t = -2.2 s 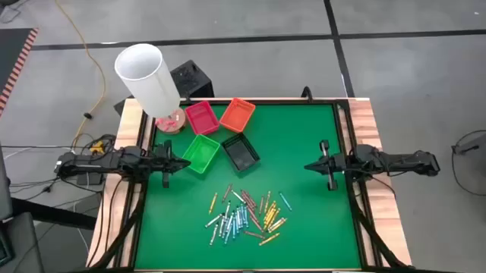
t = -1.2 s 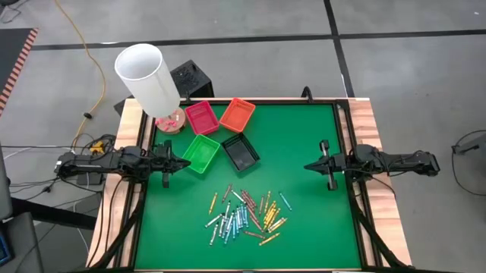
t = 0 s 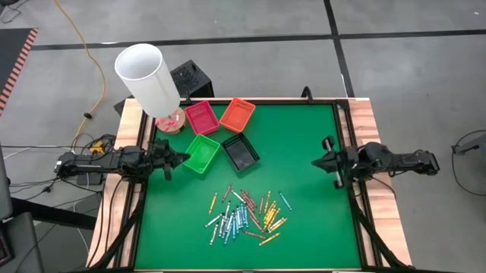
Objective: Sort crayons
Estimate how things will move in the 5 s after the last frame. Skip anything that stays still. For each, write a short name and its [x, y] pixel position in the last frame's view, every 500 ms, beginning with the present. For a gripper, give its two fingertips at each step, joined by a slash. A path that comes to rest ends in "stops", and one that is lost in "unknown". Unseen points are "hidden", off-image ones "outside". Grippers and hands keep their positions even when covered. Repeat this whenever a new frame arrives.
robot's left gripper: [190, 155]/[190, 155] [189, 150]/[189, 150] [187, 146]/[187, 146] [185, 145]/[185, 146] [174, 142]/[173, 146] [175, 144]/[175, 148] [180, 146]/[180, 150] [179, 147]/[181, 151] [184, 154]/[187, 158] stops
robot's right gripper: [308, 164]/[308, 164] [311, 156]/[311, 156] [304, 155]/[304, 155] [304, 148]/[304, 148] [293, 145]/[293, 145] [274, 149]/[274, 149] [281, 163]/[281, 163] [282, 181]/[286, 174] [285, 197]/[290, 192] [283, 202]/[288, 197] [286, 201]/[288, 199]

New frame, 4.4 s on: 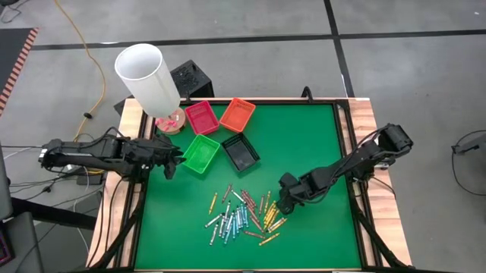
robot's left gripper: [184, 153]/[187, 158] [184, 153]/[187, 158] [184, 153]/[187, 157] [183, 149]/[186, 153] [182, 147]/[185, 150] [180, 145]/[184, 148] [180, 144]/[183, 148] [180, 147]/[184, 151] stops
robot's right gripper: [282, 202]/[288, 197] [285, 202]/[288, 199] [280, 195]/[280, 194] [264, 162]/[264, 162] [243, 113]/[243, 113] [237, 109]/[237, 109] [234, 109]/[237, 107] [250, 148]/[253, 144] [251, 205]/[251, 199] [248, 217]/[247, 210] [245, 218]/[244, 208]

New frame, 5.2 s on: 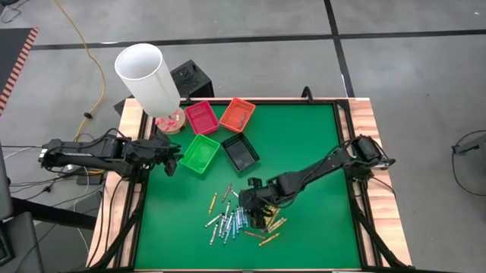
robot's right gripper: [244, 215]/[244, 206] [245, 218]/[245, 209] [247, 222]/[246, 214] [245, 221]/[243, 213] [245, 220]/[243, 212] [248, 218]/[247, 209] [240, 207]/[241, 198] [242, 212]/[247, 205] [243, 213]/[248, 206] [249, 210]/[253, 206] [252, 209]/[252, 209]

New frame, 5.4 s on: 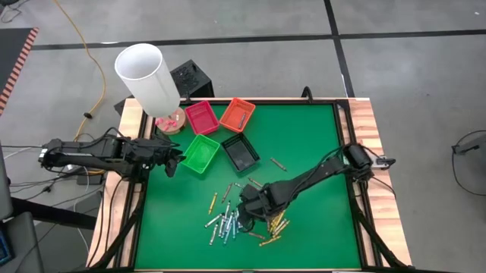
brown crayon: [278, 164] [281, 161] [283, 158] [286, 155] stops
robot's right gripper: [250, 206]/[250, 206] [240, 170]/[240, 170] [233, 127]/[233, 127] [234, 106]/[235, 106] [237, 105]/[237, 105] [238, 104]/[238, 104] [238, 106]/[239, 106] [237, 111]/[239, 110] [243, 109]/[247, 104] [284, 126]/[288, 121] [295, 156]/[298, 151]

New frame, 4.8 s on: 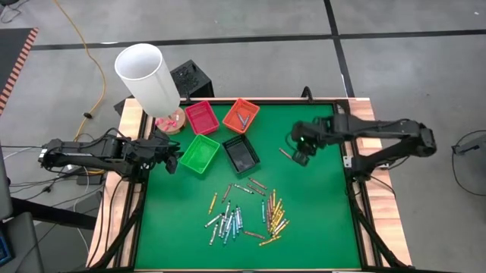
brown crayon: [287, 155] [287, 155] hidden hidden hidden hidden [256, 134] hidden hidden hidden hidden
robot's right gripper: [297, 147]/[300, 142] [293, 163]/[297, 158] [285, 156]/[288, 151] [285, 157]/[288, 152] [286, 160]/[288, 156] [284, 155]/[285, 155] [260, 138]/[260, 138] [227, 130]/[227, 130] [205, 119]/[205, 119] stops

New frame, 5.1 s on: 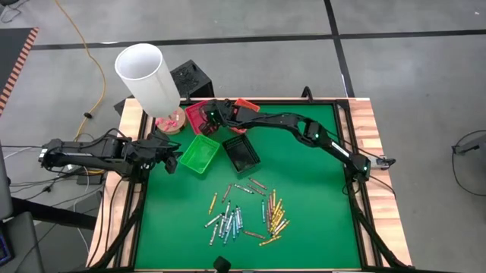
robot's right gripper: [207, 116]/[208, 116] [209, 120]/[209, 119] [208, 122]/[210, 120] [209, 114]/[212, 111] [254, 126]/[256, 121] [281, 159]/[283, 154] [265, 174]/[268, 169] [255, 184]/[256, 179] [256, 184]/[258, 179] [259, 182]/[261, 179] [260, 181]/[261, 181]

